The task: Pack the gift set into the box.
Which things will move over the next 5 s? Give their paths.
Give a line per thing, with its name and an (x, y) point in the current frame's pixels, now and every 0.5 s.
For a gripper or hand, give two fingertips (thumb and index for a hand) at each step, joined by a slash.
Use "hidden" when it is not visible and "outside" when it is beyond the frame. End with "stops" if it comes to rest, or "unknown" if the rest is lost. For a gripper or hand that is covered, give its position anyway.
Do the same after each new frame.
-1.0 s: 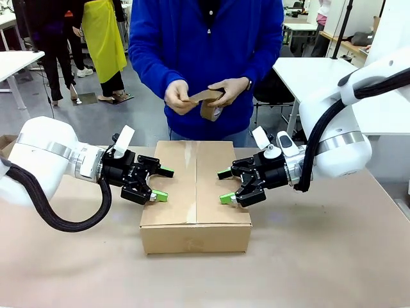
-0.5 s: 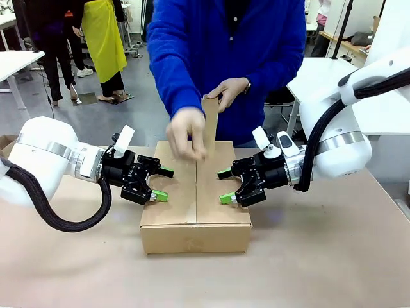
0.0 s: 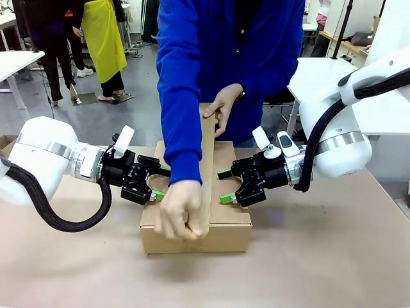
brown packing tape roll: (207, 119) (201, 123) (198, 123) (197, 122) (196, 123) hidden hidden hidden hidden (231, 130) hidden
hand on the left: (201, 233)/(194, 238) (201, 246)/(195, 250) (213, 238)/(198, 245) (220, 214)/(204, 241) (218, 180)/(206, 213) (220, 146)/(203, 176) (219, 148)/(203, 177) (217, 144)/(204, 171) (208, 126)/(204, 148) (196, 141)/(188, 146) outside
hand on the right: (204, 116)/(214, 136) (196, 123)/(208, 142) (195, 123)/(206, 143) (195, 120)/(205, 141) (193, 123)/(204, 143) (198, 123)/(205, 142) (198, 128)/(204, 144) (197, 131)/(202, 144) (198, 130)/(203, 141) (227, 126)/(228, 136) (241, 139)/(244, 145)

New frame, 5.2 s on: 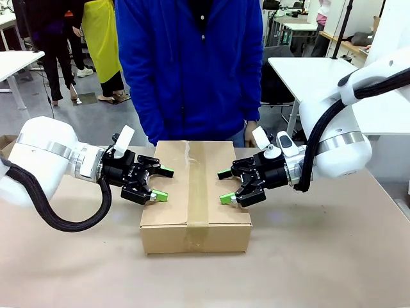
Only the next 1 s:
hand on the right: (246, 144)/(250, 149) (252, 147)/(259, 151) (245, 148)/(252, 153)
robot's left gripper: (167, 198)/(174, 175) (73, 137)/(84, 104) (53, 143)/(65, 109)
robot's right gripper: (218, 179)/(220, 199) (300, 136)/(291, 153) (317, 131)/(306, 146)

